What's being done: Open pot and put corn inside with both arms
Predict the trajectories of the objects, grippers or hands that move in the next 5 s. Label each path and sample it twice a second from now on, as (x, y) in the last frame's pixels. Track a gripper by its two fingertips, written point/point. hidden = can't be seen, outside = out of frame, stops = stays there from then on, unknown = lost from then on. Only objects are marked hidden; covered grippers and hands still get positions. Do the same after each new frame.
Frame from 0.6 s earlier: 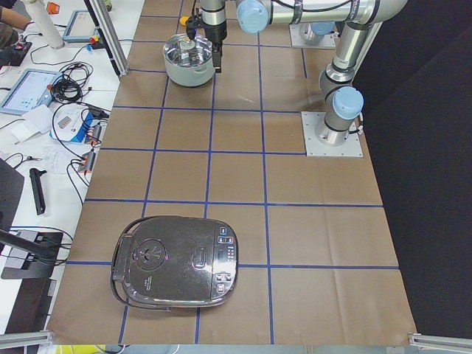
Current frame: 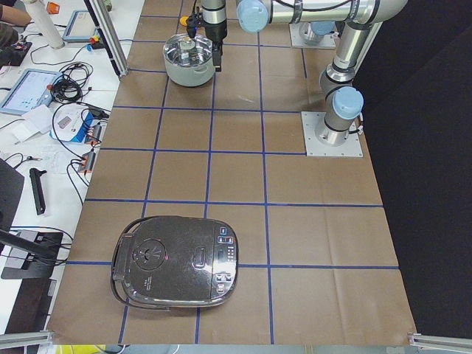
glass pot lid: (188, 49) (188, 49) (188, 49) (188, 49) (188, 49) (188, 48) (186, 45) (185, 42) (178, 68) (177, 97) (183, 125)
yellow corn cob: (192, 22) (192, 22) (192, 22) (192, 22) (192, 22) (192, 22) (192, 22) (192, 22) hidden hidden (181, 16)
right gripper: (218, 72)/(218, 64) (202, 54)/(202, 48) (185, 37)/(185, 31) (183, 40)/(184, 34) (183, 44)/(184, 38) (183, 46)/(184, 40) (183, 42)/(183, 37) (183, 38)/(183, 34) (175, 64)/(176, 60) (173, 92)/(174, 88) (179, 121)/(180, 116)

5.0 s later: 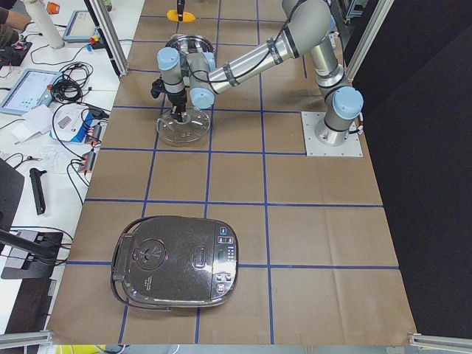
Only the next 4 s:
yellow corn cob: (181, 16) (184, 31) (187, 46) (190, 60) stops
right gripper: (179, 122)/(181, 117) (187, 106)/(189, 101) (196, 91)/(197, 84) (204, 76)/(204, 69) stops
left gripper: (180, 21)/(181, 15) (184, 34)/(184, 29) (187, 48)/(188, 42) (191, 61)/(191, 55) (192, 59)/(192, 52) (192, 56)/(192, 50) stops

